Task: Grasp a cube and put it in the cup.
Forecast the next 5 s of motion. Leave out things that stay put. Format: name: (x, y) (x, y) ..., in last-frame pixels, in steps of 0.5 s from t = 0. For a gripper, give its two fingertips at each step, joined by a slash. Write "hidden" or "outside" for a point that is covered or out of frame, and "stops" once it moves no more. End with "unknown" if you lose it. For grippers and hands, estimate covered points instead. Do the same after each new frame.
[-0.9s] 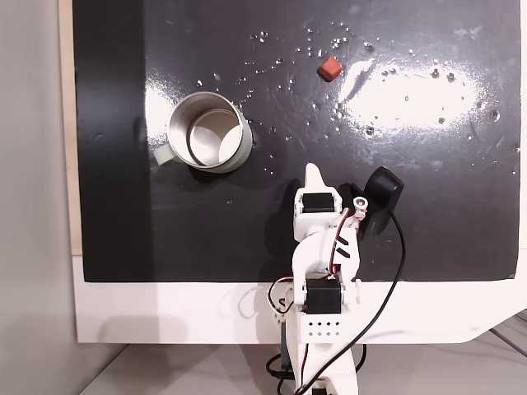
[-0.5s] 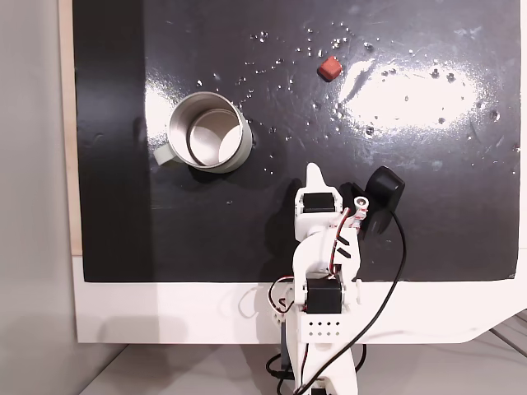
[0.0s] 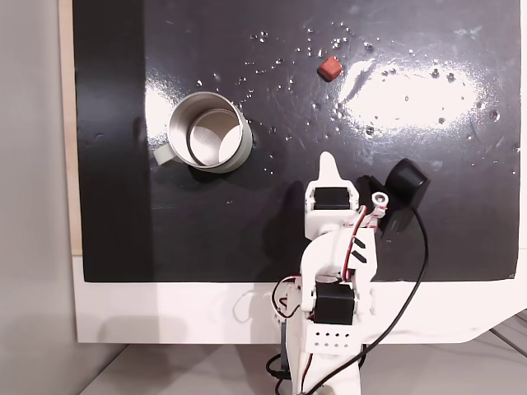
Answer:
gripper: (329, 154)/(329, 154) (348, 107)/(348, 107) (382, 61)/(382, 61) (364, 62)/(364, 62) (359, 59)/(359, 59) (355, 59)/(355, 59) (338, 46)/(338, 46) (340, 48)/(330, 30) (346, 58)/(328, 27) (343, 74)/(327, 45) (333, 74)/(321, 54)

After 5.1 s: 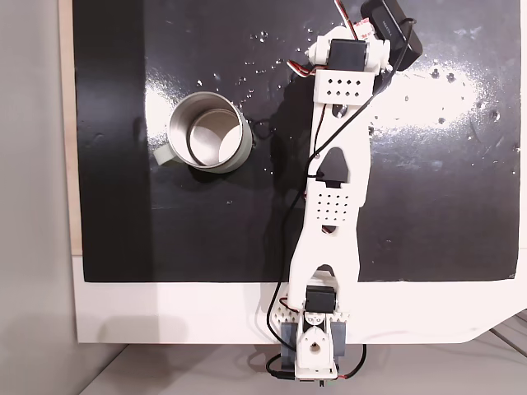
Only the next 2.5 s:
gripper: (333, 74)/(326, 61) (334, 71)/(329, 64) (331, 49)/(325, 40) (340, 51)/(333, 40) (261, 82)/(253, 73) (196, 135)/(187, 128)

